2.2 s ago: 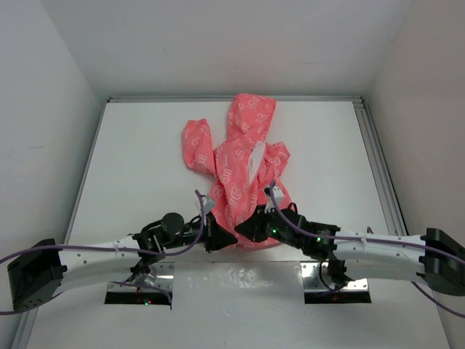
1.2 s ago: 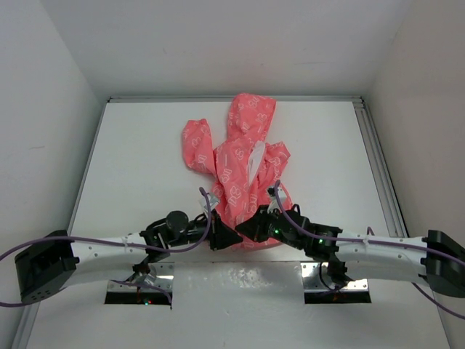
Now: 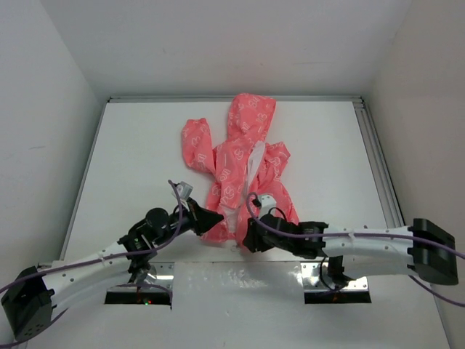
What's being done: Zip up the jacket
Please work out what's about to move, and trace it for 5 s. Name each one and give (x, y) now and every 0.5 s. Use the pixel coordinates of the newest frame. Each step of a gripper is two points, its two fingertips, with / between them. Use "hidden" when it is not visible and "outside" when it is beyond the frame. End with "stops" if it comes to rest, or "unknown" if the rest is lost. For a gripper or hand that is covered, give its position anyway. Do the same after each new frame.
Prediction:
robot's left gripper: (221, 214)/(222, 215) (218, 211)/(220, 212) (218, 213)/(219, 214) (218, 213)/(219, 214) (218, 214)/(220, 215) (222, 218)/(223, 218) (228, 211)/(229, 212) (229, 214)/(230, 215) (229, 227)/(229, 228) (230, 229)/(231, 231) (231, 230)/(231, 232)
robot's right gripper: (244, 242)/(251, 239) (239, 243)/(248, 239) (240, 245)/(249, 240) (240, 245)/(246, 242) (243, 243)/(243, 242) (246, 236)/(247, 236) (240, 225)/(240, 225) (240, 229)/(240, 229) (243, 233)/(243, 233) (242, 237)/(242, 237) (242, 237)/(242, 237)

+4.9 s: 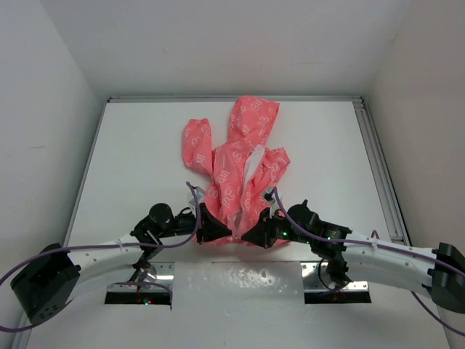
robot's right gripper: (242, 237)/(242, 237) (242, 238)/(242, 238) (242, 239)/(242, 239) (243, 240)/(243, 240) (243, 239)/(243, 239) (242, 237)/(242, 237) (240, 233)/(240, 233) (240, 233)/(240, 233) (240, 228)/(241, 228) (236, 223)/(236, 223) (237, 220)/(237, 220)

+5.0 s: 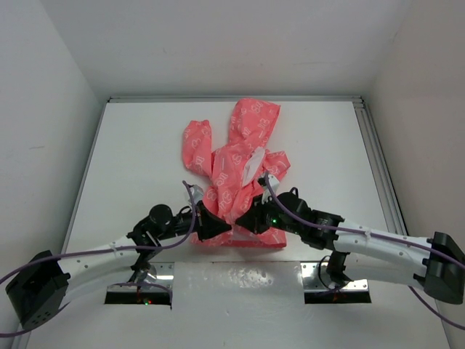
robot's left gripper: (231, 226)/(231, 227) (232, 225)/(233, 226) (232, 225)/(233, 227) (233, 226)/(234, 227) (231, 227)/(232, 228) (233, 233)/(234, 235) (231, 248)/(232, 249) stops
robot's right gripper: (237, 220)/(237, 220) (236, 216)/(236, 216) (237, 217)/(237, 217) (238, 224)/(238, 224) (235, 220)/(235, 220) (242, 223)/(242, 223) (245, 220)/(249, 219) (240, 261)/(244, 259) (236, 255)/(241, 254) (236, 254)/(238, 253) (236, 254)/(236, 254)

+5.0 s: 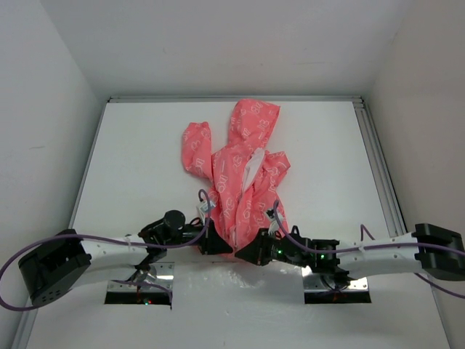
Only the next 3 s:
pink patterned hooded jacket: (240, 180) (240, 180) (241, 181) (243, 182) (252, 180) stops
robot's left gripper: (231, 249)/(232, 250) (230, 247)/(231, 248) (230, 247)/(231, 248) (230, 241)/(231, 242) (220, 230)/(221, 230) (207, 195)/(227, 197) (174, 176)/(197, 173)
robot's right gripper: (235, 254)/(236, 254) (231, 245)/(231, 245) (231, 214)/(231, 214) (256, 134)/(256, 134) (301, 65)/(301, 65) (280, 91)/(293, 98) (302, 153)/(322, 158)

